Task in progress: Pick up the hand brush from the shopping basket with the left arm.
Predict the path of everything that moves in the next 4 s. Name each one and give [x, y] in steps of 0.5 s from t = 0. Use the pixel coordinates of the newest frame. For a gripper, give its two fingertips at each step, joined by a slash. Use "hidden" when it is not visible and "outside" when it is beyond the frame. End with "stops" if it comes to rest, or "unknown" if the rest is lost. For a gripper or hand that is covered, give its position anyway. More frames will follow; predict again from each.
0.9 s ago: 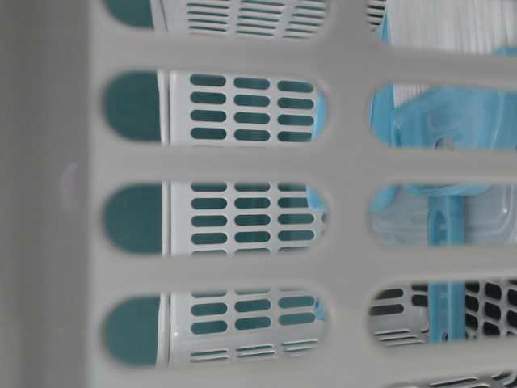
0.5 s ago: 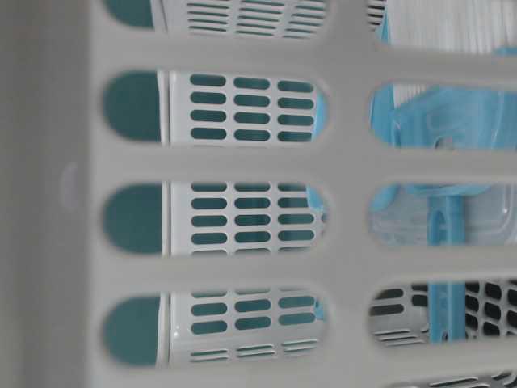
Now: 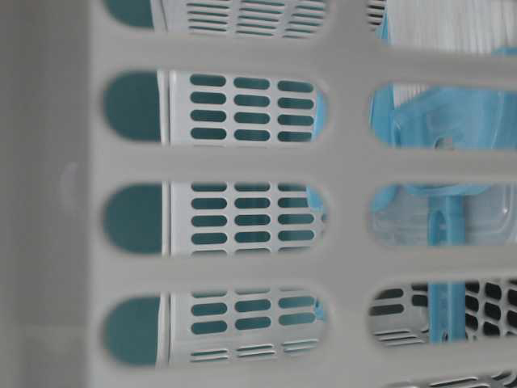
blue hand brush with white bristles: [451, 133] [451, 133] [451, 133] [450, 133] [447, 130] [443, 128] [396, 123] [210, 101] [118, 71]
left gripper: outside outside [216, 286]/[201, 270] [357, 288]/[338, 260] [413, 288]/[393, 264] [468, 289]/[449, 268] [394, 300]/[381, 284] [202, 246]/[197, 232] outside

